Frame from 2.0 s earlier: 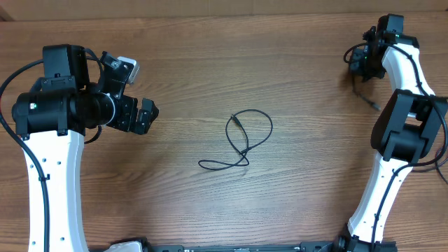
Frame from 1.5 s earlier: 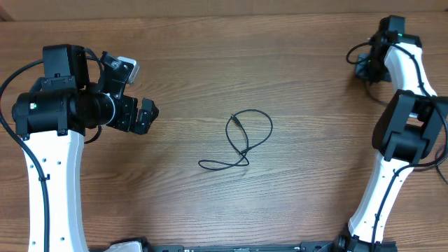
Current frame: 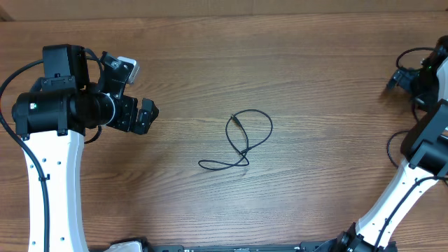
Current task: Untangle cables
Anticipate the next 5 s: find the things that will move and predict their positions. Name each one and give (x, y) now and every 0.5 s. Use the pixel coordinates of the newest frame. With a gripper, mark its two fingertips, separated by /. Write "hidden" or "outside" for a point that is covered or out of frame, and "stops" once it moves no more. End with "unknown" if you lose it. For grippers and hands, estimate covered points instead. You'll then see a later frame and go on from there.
thin black cable: (239, 141) (239, 141) (239, 141) (239, 141) (239, 141) (239, 141) (238, 141) (237, 142) (235, 143) (240, 131) (252, 109)
robot's right gripper: (390, 87)/(418, 104) (365, 47)/(388, 67) (323, 62)/(345, 82) (311, 82)/(341, 98) (290, 102)/(326, 115) (258, 130)/(293, 142) (232, 143)/(260, 163) (226, 153)/(247, 170) (231, 163)/(231, 163) (238, 143)/(238, 143) (257, 82)/(257, 82)

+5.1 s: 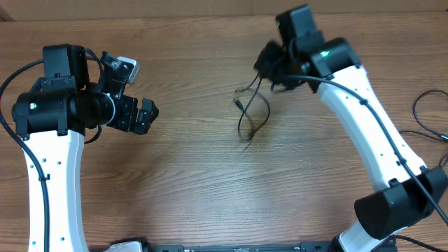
thin black cable: (254, 105) (300, 43) (402, 29) (404, 39) (405, 49) (405, 60) (406, 63) (410, 64) stops
robot's right gripper: (264, 65)/(264, 65) outside outside outside outside (446, 14)/(446, 14) (409, 24)/(424, 47) (398, 26)/(421, 50) (398, 6)/(427, 31) (341, 38)/(377, 55) (300, 75)/(338, 83)

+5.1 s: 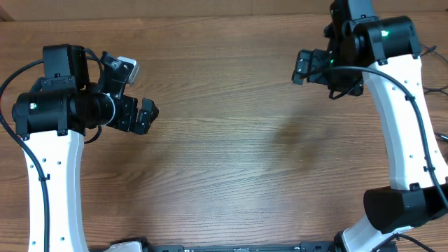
robot's left gripper: (122, 101)/(158, 112) (122, 101)/(158, 112) (122, 101)/(158, 112) (122, 101)/(158, 112) (122, 104)/(157, 115) (125, 107)/(162, 121) (140, 128)/(175, 147) (138, 125)/(177, 145) (128, 134)/(170, 147) (120, 144)/(159, 148) (117, 146)/(156, 148)
robot's right gripper: (295, 79)/(333, 88) (289, 87)/(327, 95) stops

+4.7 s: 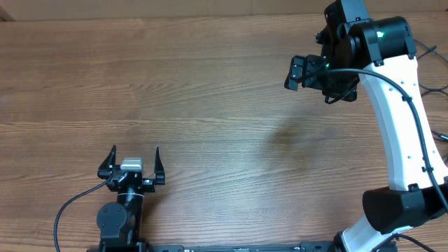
robot's right gripper: (289, 86)/(326, 94) (289, 86)/(326, 94) (289, 86)/(326, 94) (289, 86)/(326, 94) (289, 85)/(326, 93) (286, 78)/(321, 86) (290, 85)/(323, 91) (311, 101)/(343, 102) (329, 126)/(361, 128) (327, 138)/(357, 145) (332, 136)/(363, 142)

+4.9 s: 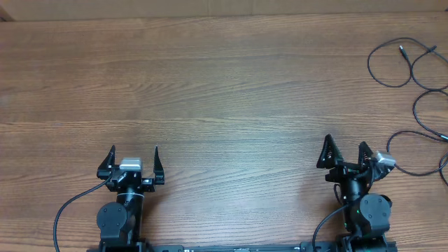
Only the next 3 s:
robot's right gripper: (331, 137)/(361, 143) (322, 140)/(357, 140) (317, 143)/(354, 139) stops

